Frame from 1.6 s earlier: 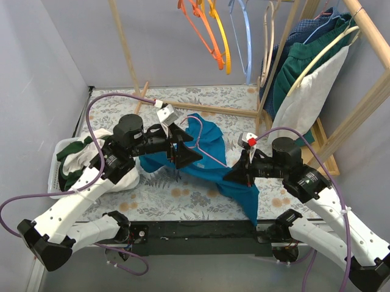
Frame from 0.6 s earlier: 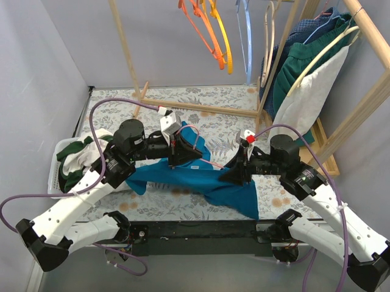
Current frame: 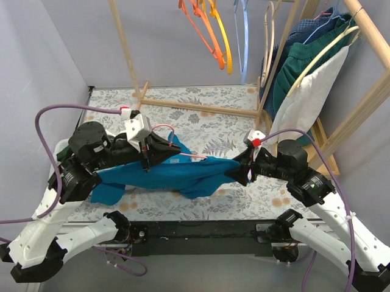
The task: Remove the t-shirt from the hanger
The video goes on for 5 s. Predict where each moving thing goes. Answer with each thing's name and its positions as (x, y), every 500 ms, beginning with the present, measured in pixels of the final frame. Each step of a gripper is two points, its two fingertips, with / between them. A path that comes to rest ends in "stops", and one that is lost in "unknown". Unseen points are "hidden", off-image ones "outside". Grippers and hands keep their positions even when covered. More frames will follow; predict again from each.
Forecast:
teal t-shirt: (166, 173) (164, 178) (163, 182) (159, 187) (159, 188) (163, 186) (167, 185) (168, 184) (171, 181) (175, 181) (175, 181)
pink wire hanger: (168, 158) (149, 168) (140, 171) (155, 163) (171, 160) (178, 161) (185, 162) (194, 156) (214, 142) (242, 117) (252, 98)
robot's left gripper: (181, 148)/(181, 150) (166, 155)/(167, 157) (150, 157)/(151, 159) (155, 145)/(156, 147) (199, 150)/(199, 151) (204, 152)/(204, 154) (197, 154)/(197, 156) (197, 140)/(201, 154) (160, 125)/(180, 133) (155, 130)/(177, 134) (160, 135)/(181, 139)
robot's right gripper: (224, 173)/(230, 161) (231, 159)/(231, 159) (239, 157)/(239, 157) (234, 171)/(238, 168) (236, 159)/(242, 149) (224, 176)/(226, 161) (224, 176)/(225, 167) (233, 173)/(233, 173) (250, 168)/(250, 168) (271, 153)/(271, 153) (279, 141)/(279, 141)

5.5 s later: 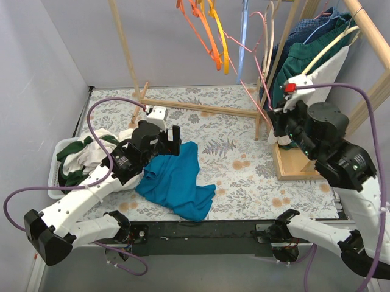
pink wire hanger: (250, 66) (250, 68) (251, 69) (245, 64) (244, 64) (216, 86) (234, 85) (287, 71) (302, 57) (291, 52) (281, 38)
yellow plastic hanger: (216, 33) (219, 34) (222, 35) (216, 35) (216, 35) (211, 34) stops
light blue plastic hanger: (243, 38) (246, 40) (249, 41) (236, 41) (241, 41) (233, 40) (238, 39) (238, 41) (236, 38) (237, 38) (241, 38)
beige hanger: (268, 43) (269, 44) (271, 45) (268, 46) (270, 43) (264, 43) (268, 43) (265, 43) (266, 42) (258, 40) (263, 44)
robot's left gripper: (159, 136)/(180, 140) (156, 138)/(177, 141) (156, 138)/(177, 142) (156, 139)/(178, 142) (157, 139)/(178, 142) (157, 139)/(178, 142) (157, 141)/(178, 144) (157, 142)/(178, 145) (157, 143)/(178, 146) stops
robot's right gripper: (269, 110)/(269, 110) (260, 105)/(260, 105) (263, 119)/(263, 119) (263, 115)/(263, 115) (262, 113)/(262, 113) (246, 123)/(246, 123) (255, 131)/(255, 131) (286, 122)/(286, 122) (293, 109)/(293, 109) (287, 106)/(287, 106) (279, 90)/(279, 90)

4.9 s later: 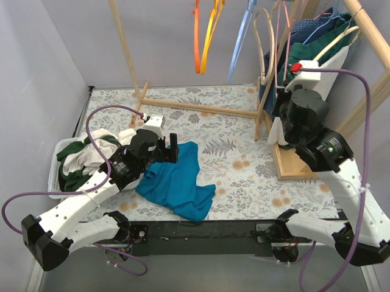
teal t-shirt: (175, 181) (175, 181) (175, 181) (175, 181) (175, 181) (177, 181) (180, 175) (158, 152) (120, 118) (114, 152) (106, 154)
pink wire hanger: (282, 40) (275, 25) (284, 26) (274, 39) (274, 41) stops
robot's left gripper: (157, 146)/(178, 149) (157, 145)/(178, 148) (156, 147)/(177, 150) (157, 147)/(178, 150) (162, 162)/(184, 165) (163, 178)/(184, 178) (177, 174)/(179, 173) (147, 134)/(149, 133) (100, 101)/(102, 100) (93, 142)/(95, 140) (75, 162)/(75, 160)
robot's right gripper: (281, 92)/(281, 92) (276, 74)/(276, 74) (282, 69)/(282, 69) (275, 75)/(275, 75) (268, 89)/(285, 89) (263, 127)/(278, 125) (260, 147)/(273, 144) (254, 157)/(265, 154) (248, 157)/(258, 154) (246, 159)/(255, 156) (245, 161)/(254, 158)

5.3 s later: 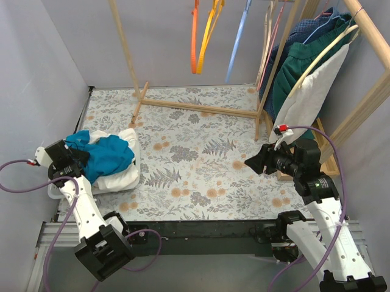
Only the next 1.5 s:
robot's left gripper: (78, 170)/(83, 156) (67, 158)/(76, 134) (103, 129)/(121, 117) (155, 141)/(176, 135)
robot's right gripper: (245, 161)/(254, 158) (246, 160)/(255, 158) (245, 159)/(262, 154) (242, 161)/(259, 156)

